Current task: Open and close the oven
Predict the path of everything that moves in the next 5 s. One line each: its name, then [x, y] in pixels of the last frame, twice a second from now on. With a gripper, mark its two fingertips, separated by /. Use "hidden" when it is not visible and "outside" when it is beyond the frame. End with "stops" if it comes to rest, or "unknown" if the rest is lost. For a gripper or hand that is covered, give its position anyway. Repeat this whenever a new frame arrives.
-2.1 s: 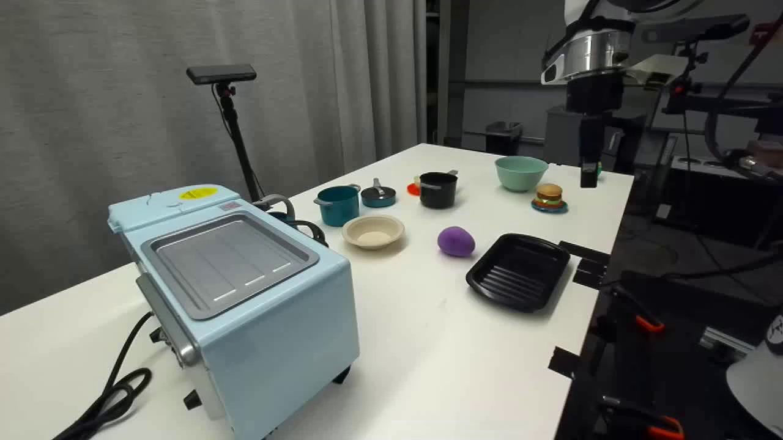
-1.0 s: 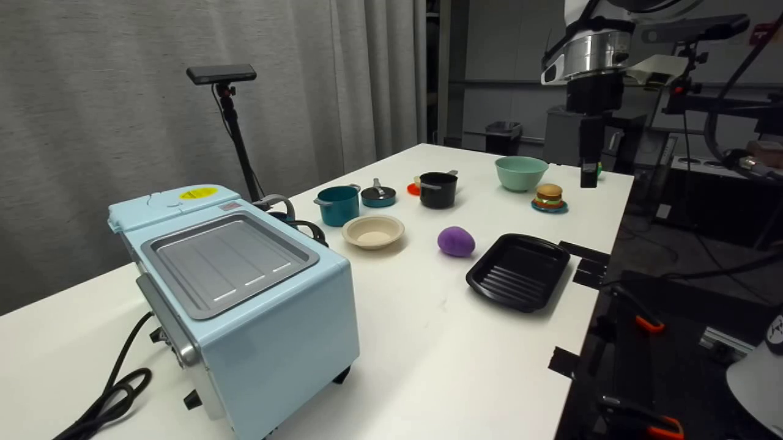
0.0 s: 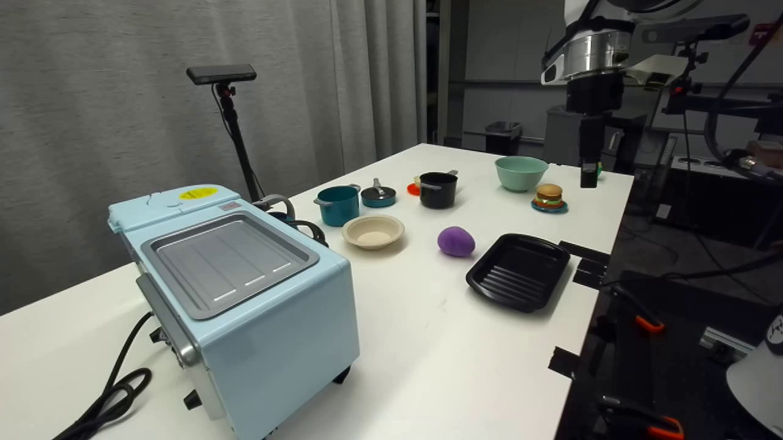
gripper: [590, 180]/[588, 187] [590, 180]/[588, 187] [589, 180]/[588, 187] [576, 177]/[576, 186] [515, 175]/[512, 186] [465, 161]/[457, 172] [432, 158]/[420, 169] [416, 175]/[404, 187] [412, 183]/[399, 196] [388, 131]/[373, 137] [380, 120]/[364, 124]

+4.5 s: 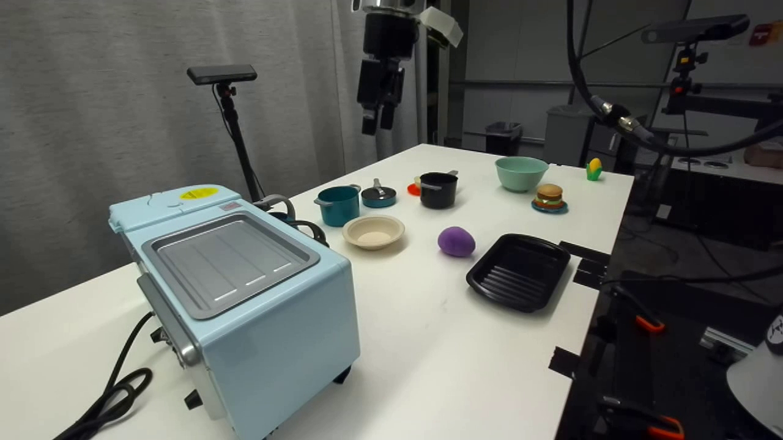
glass oven door with blue handle: [318, 270] [318, 270] [318, 270] [318, 270] [318, 270] [318, 270] [318, 270] [319, 270] [322, 269] [333, 268] [338, 269]
gripper: [387, 128]/[371, 134] [380, 121]/[364, 124] [370, 133]/[354, 138] [348, 165]/[330, 175] [342, 172]/[324, 183] [332, 193]/[311, 205] [330, 202]/[309, 216] [329, 223]/[310, 242] [339, 220]/[323, 241] [363, 221]/[350, 244] [370, 223]/[360, 248]

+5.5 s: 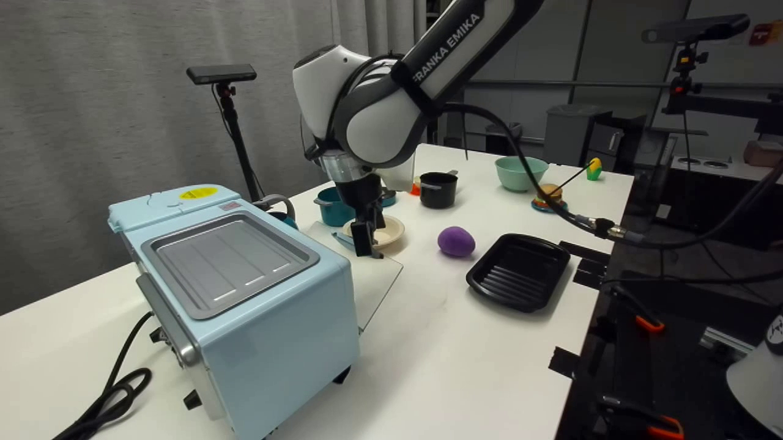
glass oven door with blue handle: [343, 273] [345, 278] [347, 288] stops
gripper: [380, 226]/[375, 256] [384, 230]/[384, 262] [378, 252]/[383, 289] [372, 252]/[378, 290] [367, 243]/[371, 281] [370, 227]/[372, 263] [367, 211]/[366, 245] [382, 209]/[378, 240] [402, 225]/[397, 254] [410, 243]/[404, 273] [415, 258]/[409, 288]

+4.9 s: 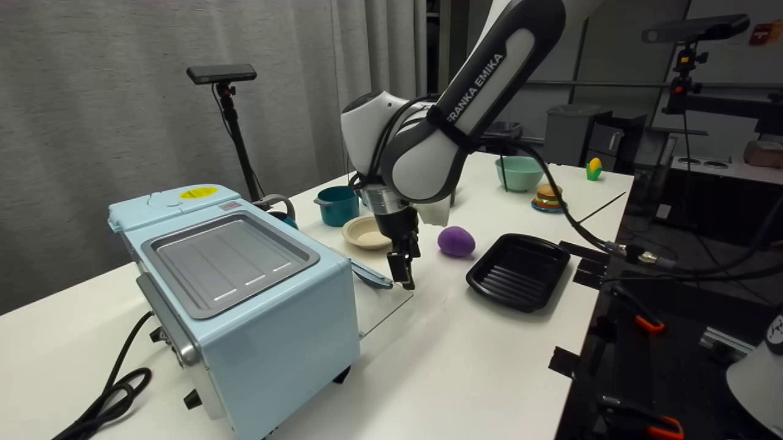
glass oven door with blue handle: [347, 288] [347, 288] [347, 288] [347, 283] [345, 277] [343, 273] [336, 269] [321, 270] stops
gripper: [415, 255]/[409, 285] [412, 258]/[406, 288] [413, 262]/[404, 288] [410, 255]/[401, 279] [403, 244]/[395, 268] [399, 237]/[391, 261] [387, 228]/[378, 250] [361, 204]/[347, 223] [341, 188]/[326, 206] [325, 196]/[309, 216] [318, 201]/[302, 222]

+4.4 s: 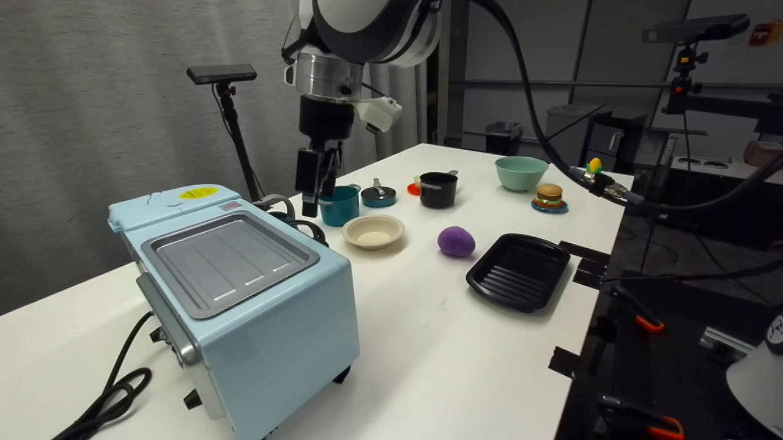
gripper: [328, 194]/[312, 213] [319, 201]/[303, 222] [318, 197]/[302, 218] [327, 194]/[314, 216] [338, 205]/[327, 228] [337, 205]/[327, 229] [332, 202]/[322, 227] [326, 204]/[315, 230] [335, 210]/[324, 239] [347, 208]/[338, 236] [351, 211]/[343, 239]

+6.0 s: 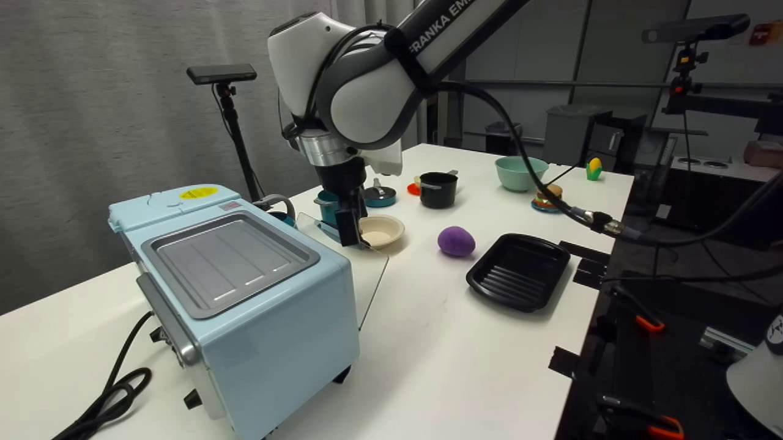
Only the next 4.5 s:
glass oven door with blue handle: [336, 269] [340, 272] [345, 277] [347, 288] stops
gripper: [362, 215]/[360, 246] [369, 217]/[371, 249] [377, 224]/[382, 258] [377, 239]/[387, 274] [376, 238]/[386, 273] [365, 242]/[371, 280] [355, 236]/[355, 273] [347, 213]/[342, 248] [348, 192]/[340, 224] [355, 194]/[346, 225]

